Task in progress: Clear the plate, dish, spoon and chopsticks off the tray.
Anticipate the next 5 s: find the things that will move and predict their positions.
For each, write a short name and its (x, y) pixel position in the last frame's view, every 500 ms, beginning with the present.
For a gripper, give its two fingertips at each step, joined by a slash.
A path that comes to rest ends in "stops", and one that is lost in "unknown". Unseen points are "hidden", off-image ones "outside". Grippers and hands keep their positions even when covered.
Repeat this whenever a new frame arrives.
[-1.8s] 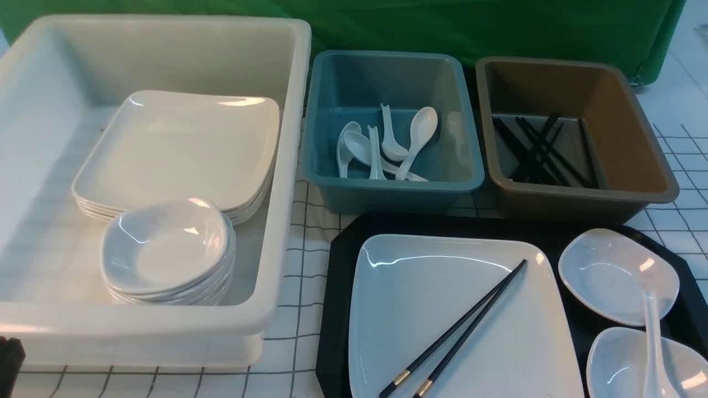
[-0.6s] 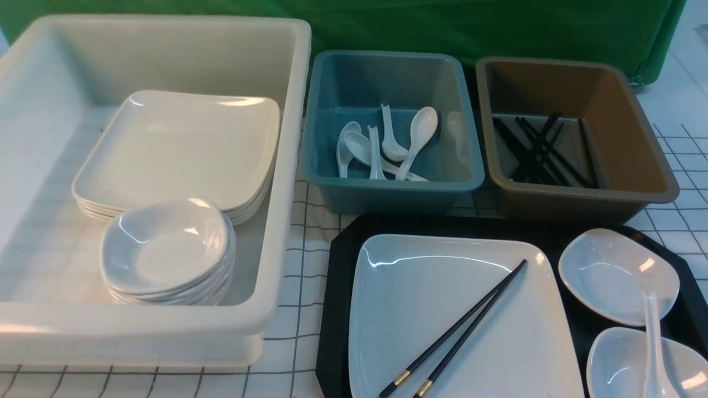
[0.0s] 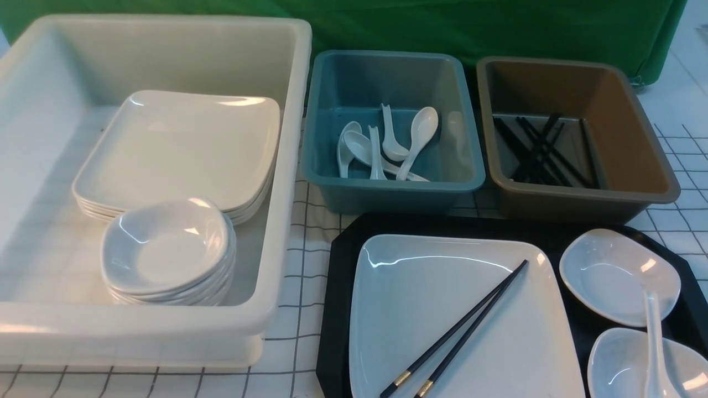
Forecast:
white soup spoon: (657, 360) (657, 360) (657, 360) (657, 360) (665, 360) (646, 282) (496, 130) (402, 148) (385, 157) stops
pair of black chopsticks: (459, 332) (459, 332) (459, 332) (459, 332) (459, 332) (459, 332) (459, 332) (459, 332) (459, 332) (459, 332) (471, 343)
robot's left gripper: outside (13, 168)/(18, 167) (319, 215)/(319, 215) (519, 299)/(519, 299) (525, 274)/(526, 274) (536, 196)/(536, 197) (318, 84)/(318, 85) (314, 146)/(315, 147) (448, 326)/(453, 331) (416, 354)/outside (422, 383)/(428, 391)
robot's right gripper: outside outside (685, 287)/(686, 287) (642, 283)/(676, 283) (634, 308)/(658, 308) (632, 221)/(643, 223) (480, 22)/(489, 23) (402, 64)/(427, 68) (608, 49)/(610, 48) outside outside

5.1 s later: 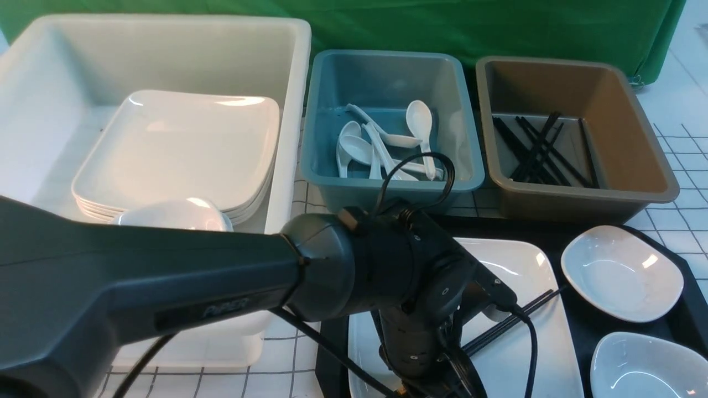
pair of black chopsticks: (473, 346) (510, 250) (546, 154) (582, 57) (579, 69) (560, 126) hidden hidden (550, 150) stops
robot's left gripper: (421, 383)/(427, 391) (492, 285)/(501, 292) (561, 137)/(571, 141) (554, 121)/(562, 123) (536, 140)/(545, 144) (517, 152)/(550, 163) (562, 193)/(562, 193) (578, 302)/(581, 304) (493, 258)/(501, 265) (492, 284)/(493, 285) (458, 380)/(458, 381)

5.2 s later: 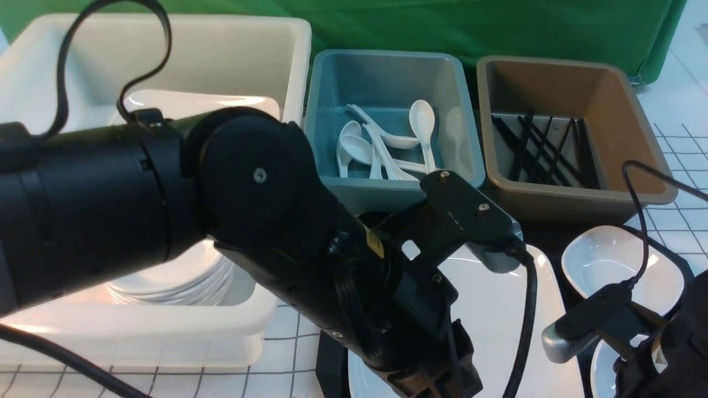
small white dish: (654, 380) (654, 378) (632, 354) (409, 197) (245, 161) (153, 227) (157, 232) (161, 238) stops
robot's left gripper: (471, 383)/(472, 384) (475, 376)/(475, 377) (481, 352)/(482, 353) (254, 86)/(255, 86) outside outside (24, 114)/(25, 114) (270, 233)/(271, 234) (429, 353)/(430, 354) (429, 358)/(430, 359) (431, 352)/(432, 353)
robot's right gripper: outside outside (621, 389)/(625, 387) (456, 135)/(460, 133) (161, 160)/(165, 157) (143, 230)/(157, 214) (215, 203)/(240, 172) (588, 158)/(589, 157) (635, 323)/(672, 304) (604, 324)/(635, 305) (593, 325)/(611, 309)

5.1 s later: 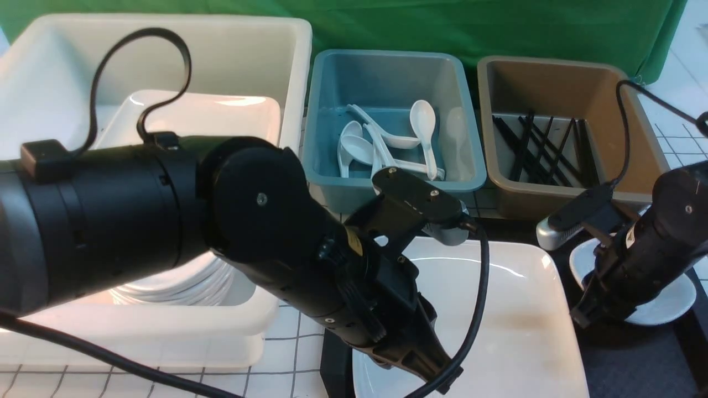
small white dish: (633, 279) (516, 205) (398, 130) (254, 184) (165, 235) (160, 238) stops
white square plate: (467, 326) (467, 326) (467, 326) (467, 326) (467, 326) (467, 326) (467, 326) (467, 326) (467, 326) (471, 323) (497, 276)
robot's left gripper: (432, 349)/(433, 350) (465, 271)/(466, 272) (233, 69)/(234, 70) outside outside (38, 117)/(39, 117) (284, 182)/(285, 182) (377, 220)/(378, 220) (368, 220)/(369, 221) (367, 224)/(368, 224) (365, 212)/(366, 212)
robot's right gripper: (594, 313)/(604, 304) (602, 247)/(605, 245) (383, 146)/(385, 143) (155, 187)/(158, 184) (139, 234)/(164, 207) (318, 96)/(321, 93) (634, 181)/(639, 180) (560, 265)/(591, 267) (518, 268)/(543, 268) (529, 266)/(540, 265) (577, 193)/(580, 192)

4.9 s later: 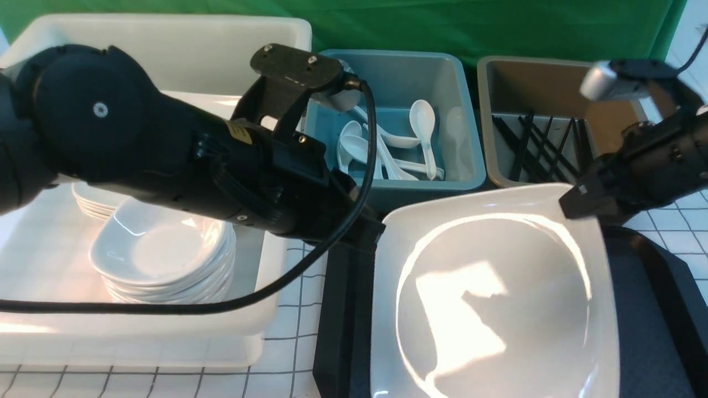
white square plate: (494, 307) (506, 151) (369, 122) (233, 93) (160, 84) (183, 106) (172, 144) (173, 150) (175, 148) (176, 146) (178, 142)
robot's left gripper: (368, 219)/(369, 219) (247, 103)/(248, 103) (11, 52)/(12, 51) (2, 65)/(3, 65) (1, 70)/(2, 70) (1, 70)/(2, 70) (2, 71)/(3, 71) (36, 138)/(37, 138) (78, 224)/(79, 223) (116, 239)/(117, 238) (80, 180)/(81, 180)
robot's right gripper: (566, 206)/(569, 205) (599, 31)/(603, 30) outside outside outside (234, 5)/(250, 1) (235, 10)/(254, 3) outside outside stops

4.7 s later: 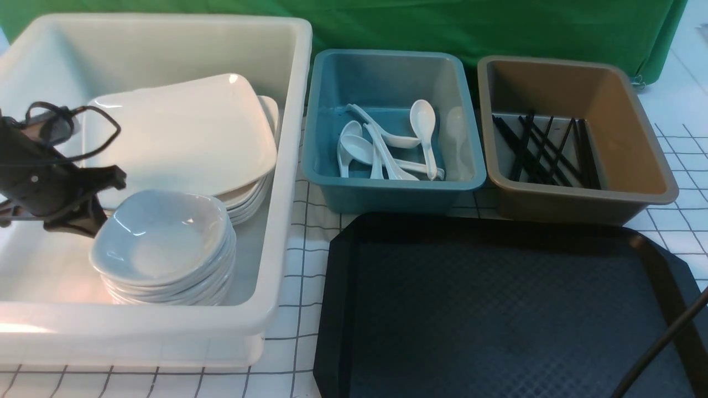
robot's left gripper: (110, 230)/(111, 229) (82, 194)/(82, 194) (126, 183)/(127, 183) (96, 183)/(97, 183) (104, 120)/(105, 121) (72, 64)/(73, 64) (33, 264)/(34, 264) (27, 242)/(28, 242) (22, 240)/(24, 240) (9, 243)/(11, 243) (3, 336)/(4, 336)

